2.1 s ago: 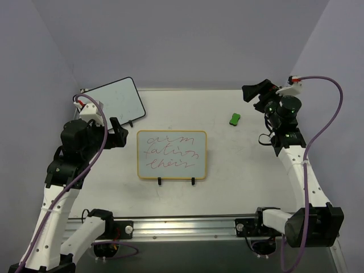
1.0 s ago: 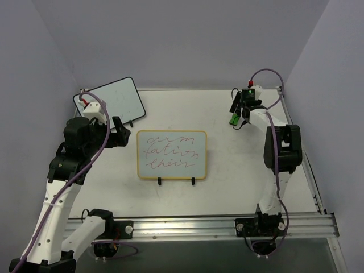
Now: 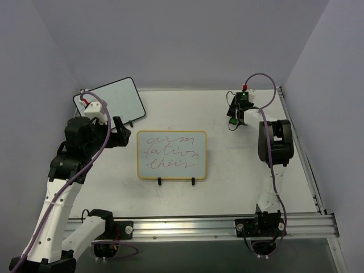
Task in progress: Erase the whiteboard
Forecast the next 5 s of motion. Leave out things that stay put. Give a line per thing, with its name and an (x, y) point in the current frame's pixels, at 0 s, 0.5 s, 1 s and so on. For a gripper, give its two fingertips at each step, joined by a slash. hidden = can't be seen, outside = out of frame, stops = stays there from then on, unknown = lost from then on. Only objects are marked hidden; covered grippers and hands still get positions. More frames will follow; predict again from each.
green eraser: (235, 119) (235, 119) (234, 119) (231, 117) (205, 112) hidden hidden hidden hidden (156, 143) (164, 140)
left gripper: (115, 117)/(130, 132) (115, 116)/(129, 132) (116, 114)/(130, 130) (117, 107)/(133, 126) (123, 108)/(135, 124) (130, 111)/(140, 124) (138, 115)/(147, 124) (145, 117)/(153, 124) (149, 118)/(156, 124) (152, 119)/(158, 123) (153, 120)/(158, 123)
right gripper: (228, 116)/(239, 120) (229, 117)/(239, 120) (229, 117)/(238, 120) (226, 116)/(234, 119) (201, 113)/(210, 114) (179, 122)/(187, 121) (163, 134)/(171, 131) (151, 141)/(159, 137) (149, 144)/(157, 140) (152, 147)/(160, 143) (163, 142)/(171, 139)

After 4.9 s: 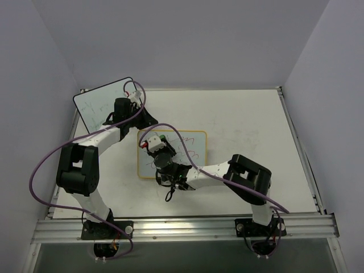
left gripper: (153, 119)/(158, 123) (154, 120)/(159, 123) (155, 120)/(160, 123) (157, 120)/(161, 123) (157, 120)/(162, 123) (157, 120)/(162, 123) (159, 120)/(162, 123) stops
right gripper: (161, 144)/(168, 140) (171, 136)/(179, 133) (156, 137)/(164, 134) (147, 140)/(155, 136) (153, 138)/(161, 134) (159, 141)/(168, 137) (149, 155)/(157, 151) (150, 153)/(158, 149) (155, 146)/(163, 142) (151, 147)/(159, 143) (146, 154)/(153, 150)

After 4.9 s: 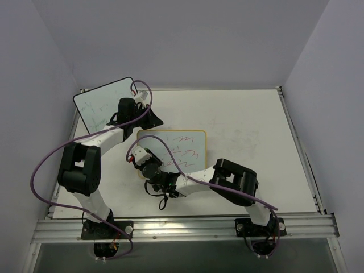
green eraser: hidden hidden hidden hidden hidden hidden (180, 133) (175, 135) (178, 136) (191, 135) (187, 134)
right gripper: (143, 155)/(151, 151) (153, 150)/(161, 146) (178, 138)/(186, 136) (166, 139)/(175, 136) (170, 137)/(179, 135) (181, 135)/(190, 134) (181, 135)/(190, 134) (170, 136)/(180, 135) (174, 137)/(183, 136) (186, 137)/(195, 136) (183, 136)/(192, 135)

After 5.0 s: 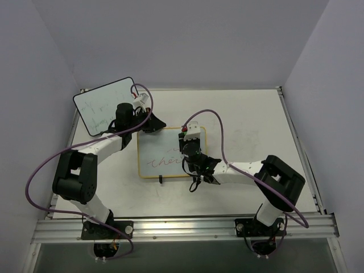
green eraser: (186, 134) (186, 136) (195, 136) (188, 141) (168, 150) (184, 151) (197, 149) (196, 147) (196, 154) (200, 150) (196, 146)
right gripper: (181, 136)/(191, 135) (181, 138)/(191, 137) (190, 138)/(199, 138) (183, 143)/(192, 142) (164, 152)/(173, 150) (180, 152)/(189, 151) (192, 151)/(201, 150) (192, 150)/(201, 149) (192, 156)/(201, 156) (197, 151)/(205, 152) (192, 149)/(200, 149)

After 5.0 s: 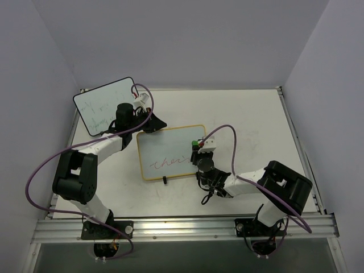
green eraser: (195, 146) (179, 154) (196, 148) (190, 148) (187, 152) (196, 152) (180, 152) (162, 154) (175, 152) (174, 152) (157, 156)
right gripper: (192, 148)/(200, 148) (176, 156)/(184, 155) (193, 150)/(201, 150) (187, 151)/(195, 150) (184, 155)/(192, 154) (192, 154)/(200, 154) (176, 154)/(184, 153) (158, 157)/(166, 155) (171, 154)/(179, 153) (170, 155)/(178, 153) (153, 159)/(162, 156)

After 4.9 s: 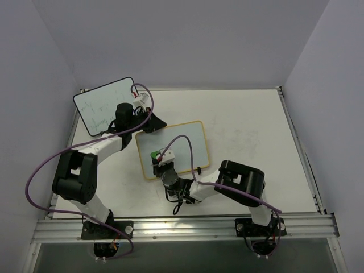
green eraser: (156, 156) (163, 155) (170, 153) (163, 155) (150, 159) (144, 162) (152, 161) (158, 156) (160, 154) (181, 151) (200, 150)
right gripper: (152, 159)/(161, 156) (159, 158)/(168, 155) (166, 156)/(174, 155) (159, 158)/(168, 155) (146, 163)/(155, 159) (140, 166)/(148, 162) (149, 164)/(157, 161) (155, 159)/(163, 157) (157, 157)/(165, 155) (177, 153)/(186, 153) (196, 151)/(204, 152)

